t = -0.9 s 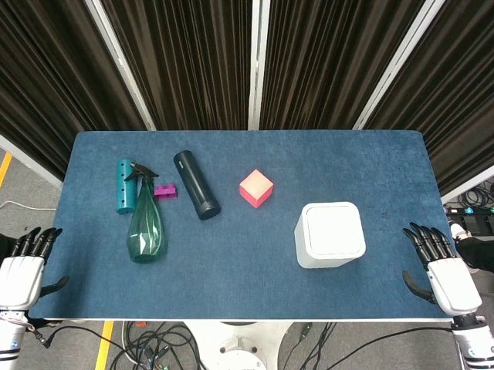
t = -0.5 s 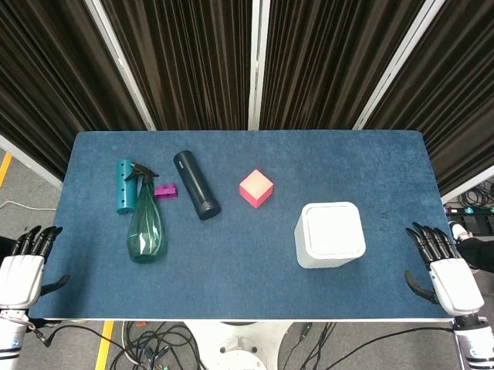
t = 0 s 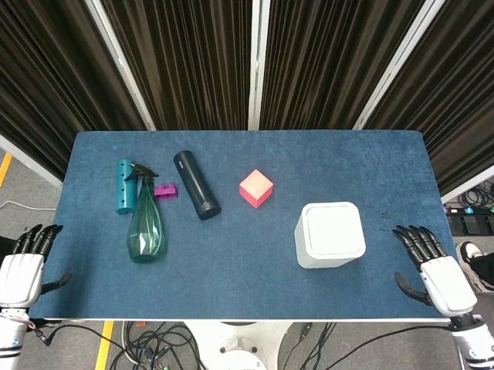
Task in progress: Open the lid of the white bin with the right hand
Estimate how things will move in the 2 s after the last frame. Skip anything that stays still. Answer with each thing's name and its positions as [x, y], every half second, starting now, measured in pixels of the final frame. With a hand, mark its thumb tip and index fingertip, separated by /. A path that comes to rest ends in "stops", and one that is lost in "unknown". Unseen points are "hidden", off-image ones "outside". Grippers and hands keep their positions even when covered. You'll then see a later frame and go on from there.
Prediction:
right robot hand: [396, 274]/[393, 230] [362, 267]/[351, 239] [353, 260]/[340, 232] [382, 266]/[377, 224] [400, 283]/[399, 240]

